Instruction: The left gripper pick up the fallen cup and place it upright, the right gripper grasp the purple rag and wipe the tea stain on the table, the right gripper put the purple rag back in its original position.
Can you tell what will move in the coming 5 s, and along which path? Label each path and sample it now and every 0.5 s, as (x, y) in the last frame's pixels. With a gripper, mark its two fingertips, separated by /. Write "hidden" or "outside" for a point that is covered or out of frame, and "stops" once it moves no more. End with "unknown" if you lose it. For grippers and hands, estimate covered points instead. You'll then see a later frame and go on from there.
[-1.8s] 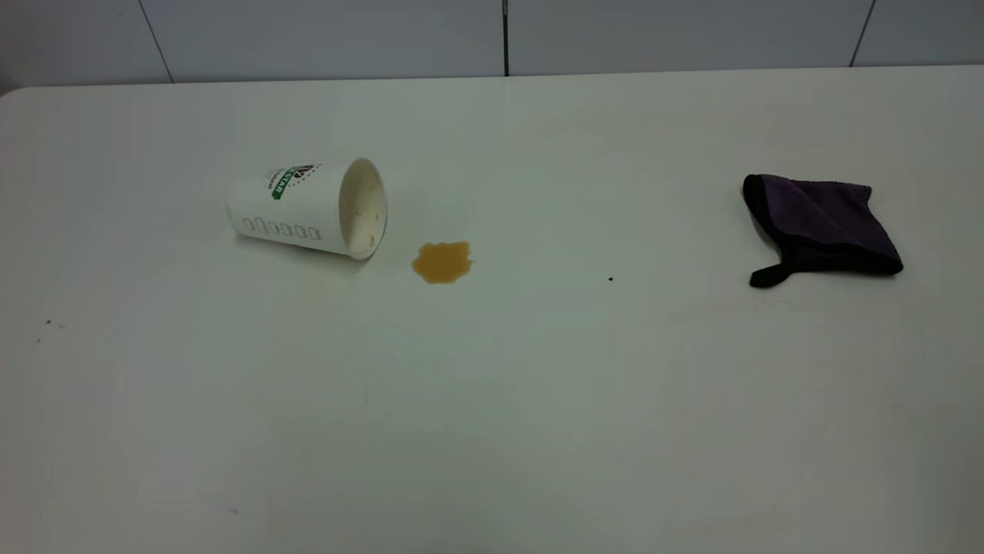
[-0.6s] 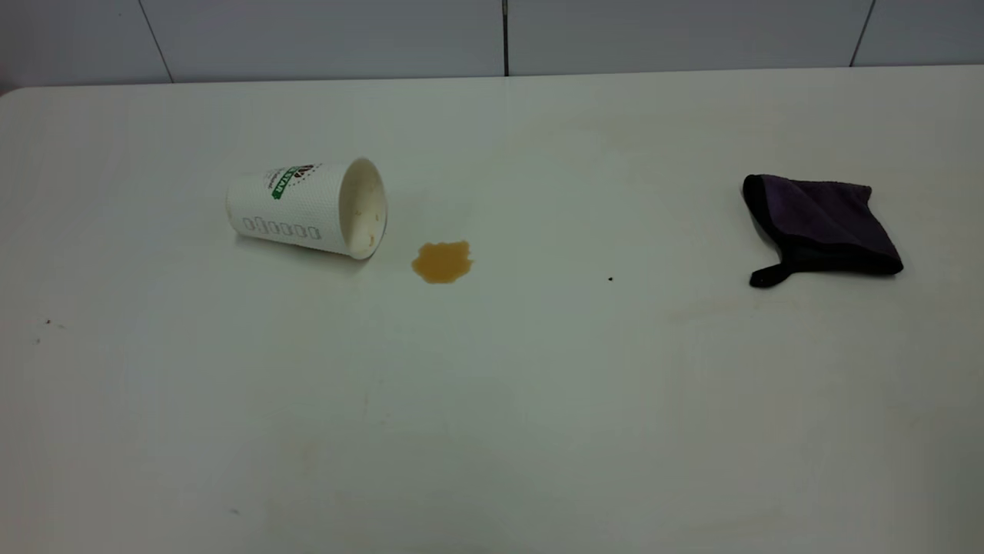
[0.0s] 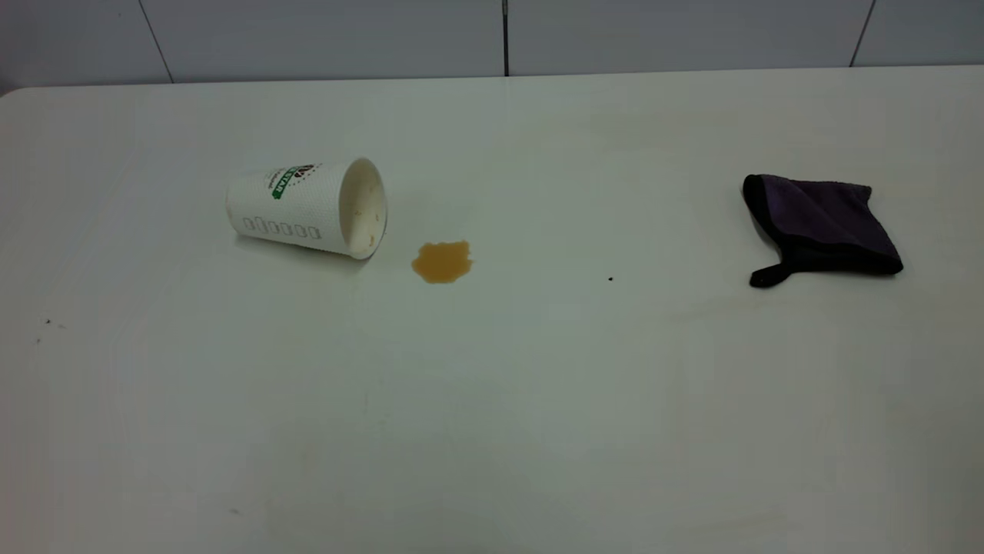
white paper cup: (309, 208) (309, 208) (309, 208) (309, 208) (309, 208) (308, 208) (307, 208) (270, 136) (232, 65) (234, 92) (258, 134)
robot's left gripper: outside outside outside outside/(21, 30) (239, 98)/(310, 150) (307, 143)/(363, 189) (308, 150)/(352, 193) (282, 120)/(282, 120) (196, 0)/(196, 0) (192, 50)/(192, 50) (223, 113)/(223, 113)

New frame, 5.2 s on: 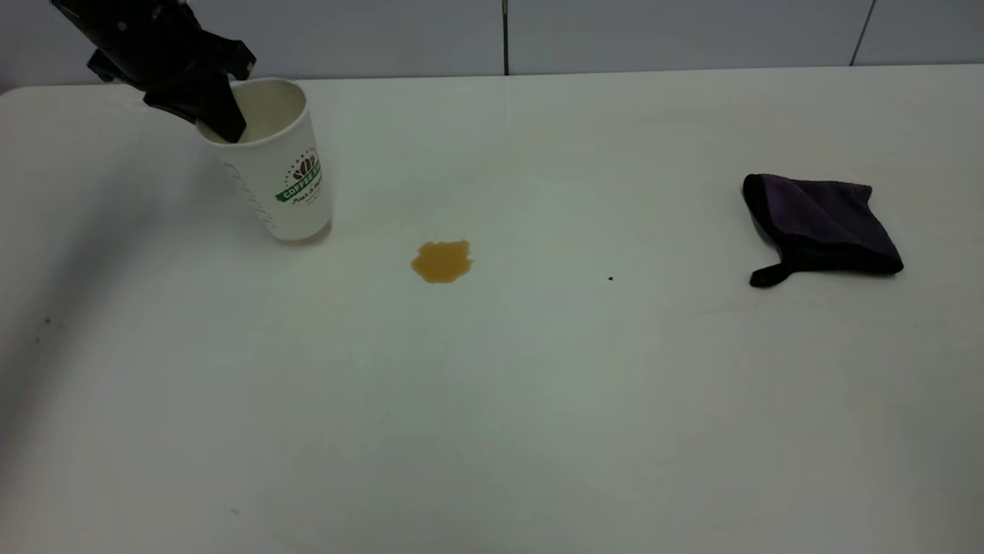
robot's left gripper: (234, 130)/(234, 130) (222, 131)/(256, 134) outside outside outside outside outside outside outside outside outside

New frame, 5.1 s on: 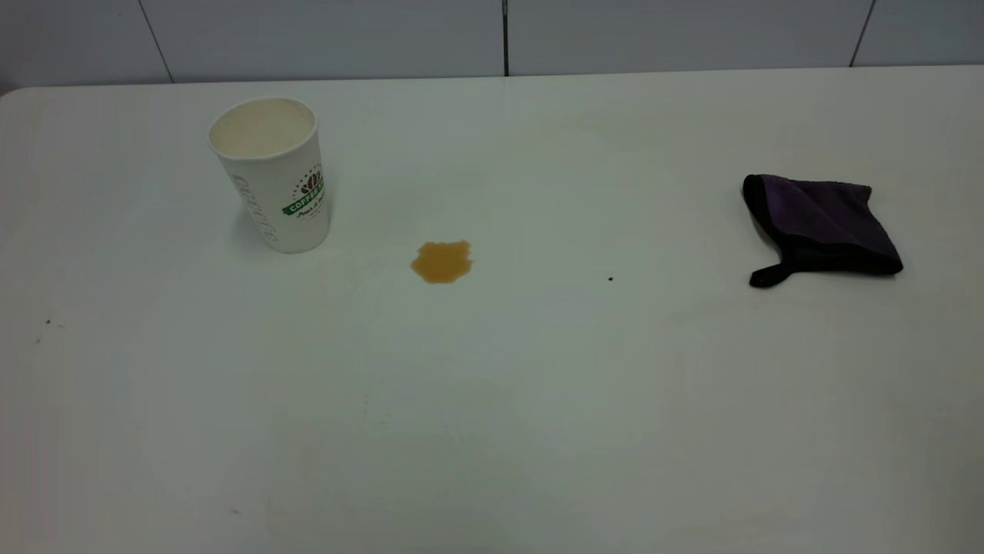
purple rag with black trim: (821, 228) (821, 228) (821, 228) (821, 228) (821, 228) (821, 228) (820, 228) (816, 227) (812, 226) (675, 263) (519, 305)
robot's right gripper: outside outside outside outside outside (855, 94)/(943, 77) (772, 179)/(842, 166) (765, 196)/(826, 182) (774, 207)/(786, 206) (669, 233)/(675, 232) (479, 280)/(485, 278)

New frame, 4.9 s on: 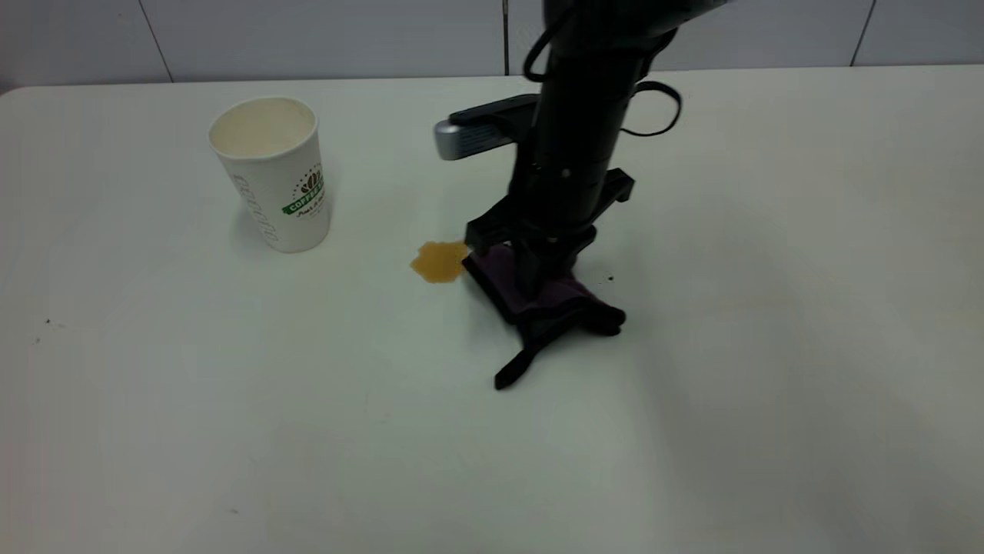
purple rag with black trim: (538, 300) (415, 328) (464, 254) (482, 236) (404, 243) (516, 205) (702, 201) (788, 209) stops
robot's right gripper: (504, 268)/(510, 266) (366, 301)/(372, 297) (432, 225)/(437, 222) (467, 175)/(472, 174) (334, 225)/(341, 223) (492, 176)/(498, 175) (697, 163)/(703, 163) (751, 129)/(812, 127) outside outside outside

